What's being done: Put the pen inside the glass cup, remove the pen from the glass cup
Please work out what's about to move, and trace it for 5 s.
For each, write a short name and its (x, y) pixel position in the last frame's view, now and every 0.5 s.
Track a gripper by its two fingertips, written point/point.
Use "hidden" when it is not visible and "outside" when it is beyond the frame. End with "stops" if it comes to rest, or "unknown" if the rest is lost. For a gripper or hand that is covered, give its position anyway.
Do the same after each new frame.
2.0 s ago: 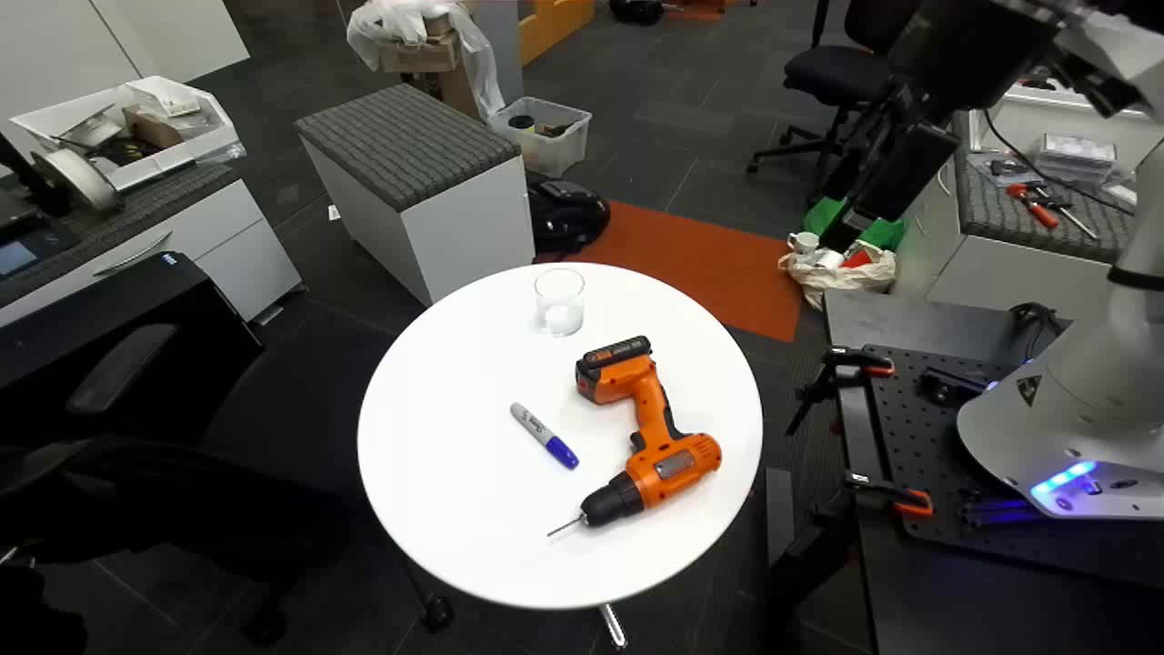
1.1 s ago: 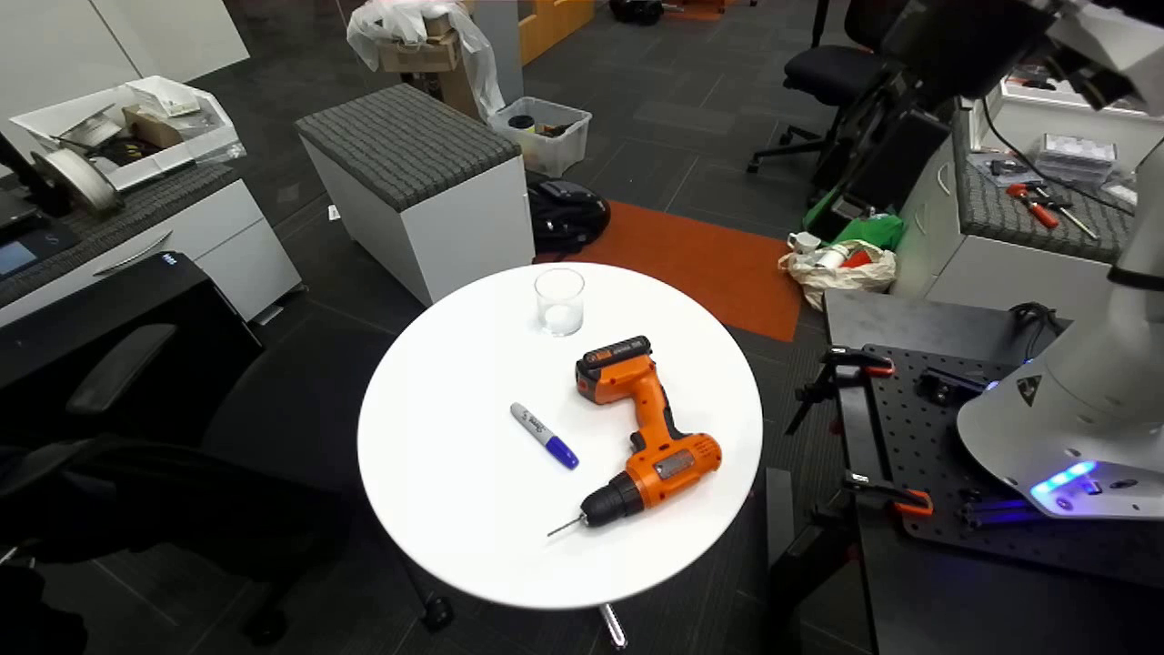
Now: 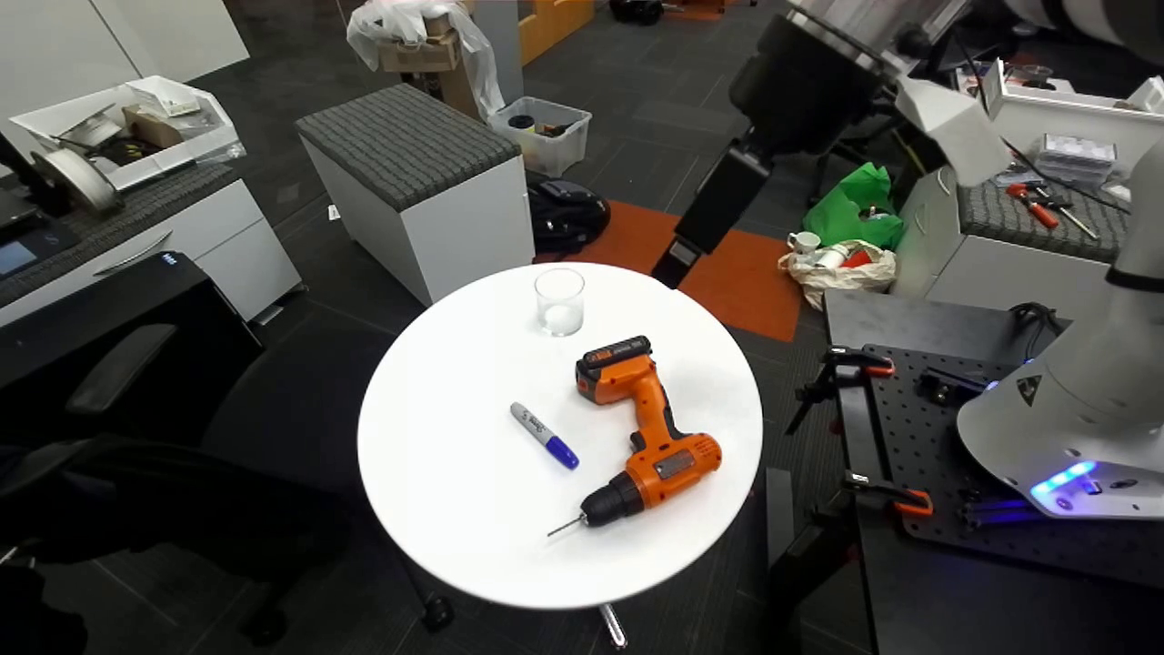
gripper: (688, 236)/(663, 275) (624, 266)/(577, 300) (595, 282)/(532, 312) (604, 322)/(540, 361) (603, 334)/(541, 376) (606, 326)/(544, 363) (599, 351)/(545, 393) (581, 363)/(529, 404) (555, 389)/(502, 428) (560, 406)/(508, 445) (565, 409)/(515, 447)

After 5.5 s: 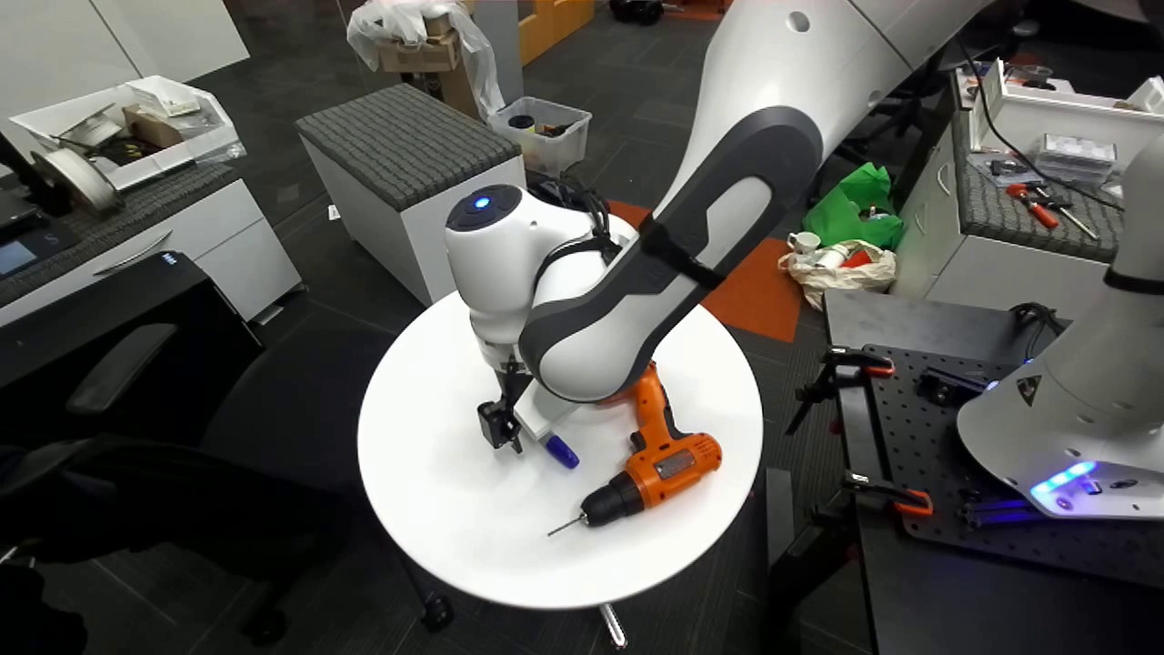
grey marker pen with blue cap: (544, 435) (544, 435) (544, 435) (543, 435) (538, 438) (532, 431) (520, 396) (529, 355) (540, 313) hidden hidden
gripper: (566, 406)/(518, 444) (563, 410)/(516, 449) (561, 417)/(519, 452) (551, 427)/(526, 448) (543, 433)/(532, 443) (537, 427)/(525, 437) (524, 393)/(511, 402) (532, 350)/(518, 358) (542, 301)/(528, 308) (557, 265)/(542, 270) (583, 244)/(569, 248)

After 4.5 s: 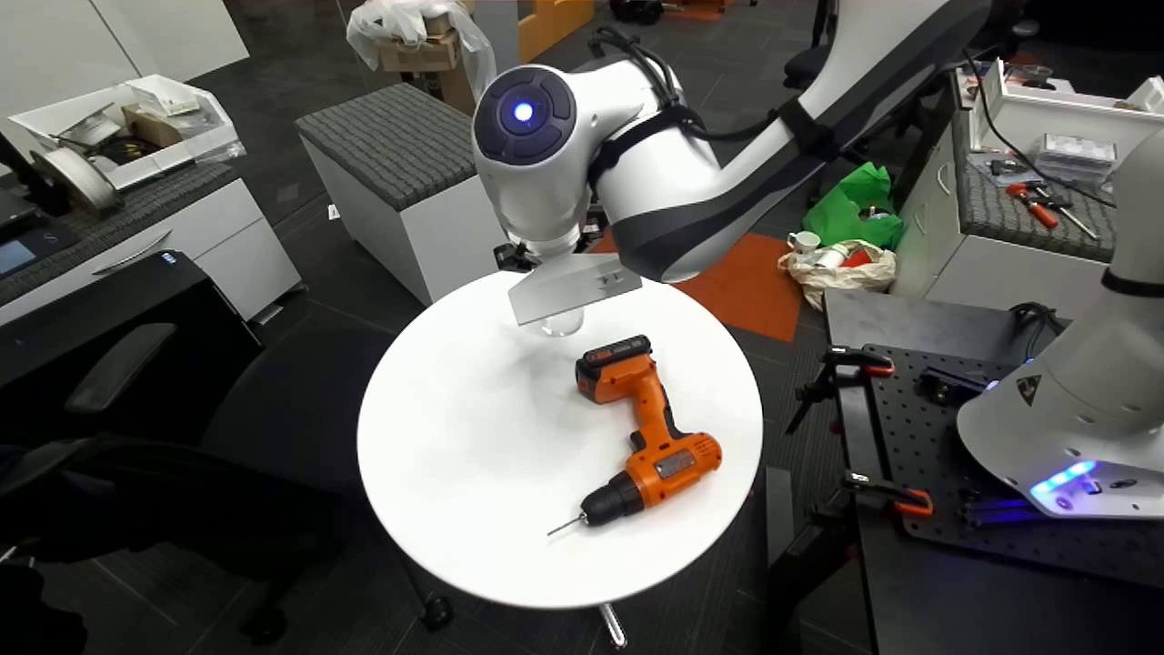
gripper: (558, 264)/(543, 268) (585, 244)/(570, 247) (599, 228)/(584, 230) (592, 209)/(577, 210) (573, 221)/(560, 222) (565, 238)/(551, 240) (555, 242)/(542, 243) (555, 254)/(543, 255) (563, 261)/(540, 263) (571, 261)/(523, 264) (565, 244)/(515, 245)

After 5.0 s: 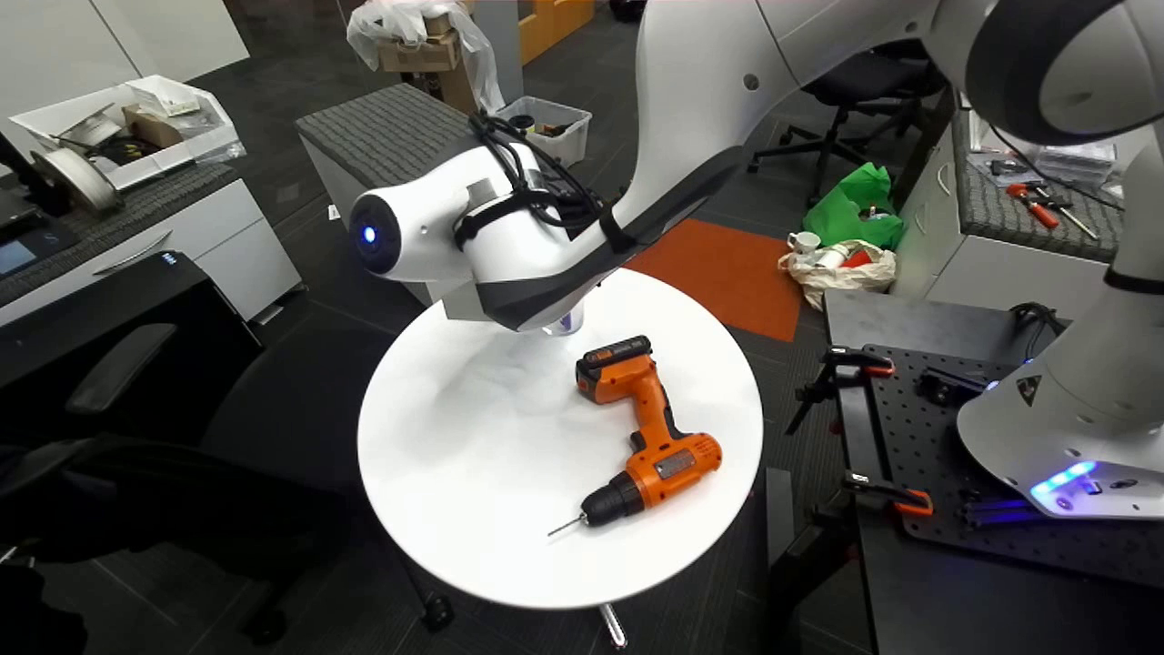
gripper: (565, 244)/(515, 245) (561, 229)/(506, 229) (568, 230)/(513, 231) (575, 238)/(520, 240) (584, 252)/(532, 255) (593, 262)/(544, 264) (597, 256)/(548, 258) (593, 256)/(545, 257) (588, 258)/(544, 259) (581, 259)/(548, 259) (568, 258)/(559, 258)

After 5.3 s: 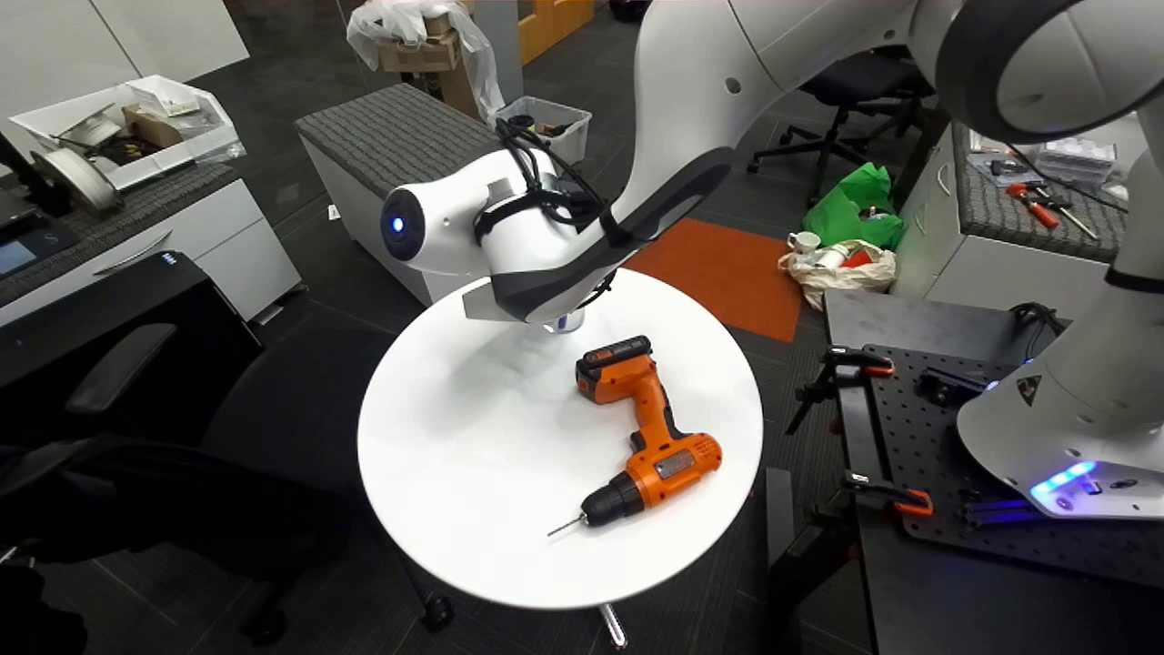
gripper: (563, 257)/(562, 257) (568, 256)/(556, 256) (579, 256)/(541, 257) (585, 252)/(539, 253) (579, 253)/(552, 253) (572, 254)/(561, 254) (569, 254)/(558, 254) (562, 252)/(551, 253) (564, 244)/(553, 244) (572, 229)/(560, 229) (580, 208)/(567, 207)

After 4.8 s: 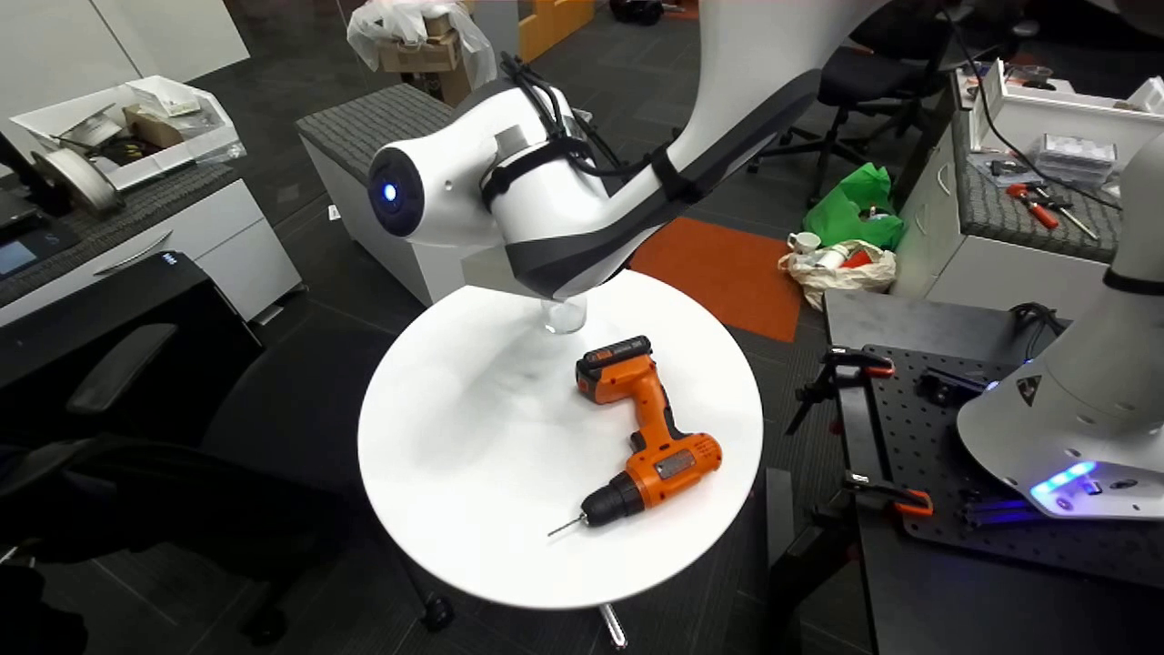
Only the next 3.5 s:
grey marker pen with blue cap: hidden hidden hidden (488, 343) (493, 397) (508, 423) (515, 427) (521, 432)
gripper: (578, 214)/(566, 213) (570, 210)/(556, 208) (532, 236)/(518, 235) (485, 289)/(470, 291) (485, 348)/(471, 353) (498, 380)/(485, 388) (509, 376)/(482, 397) (516, 363)/(463, 402)

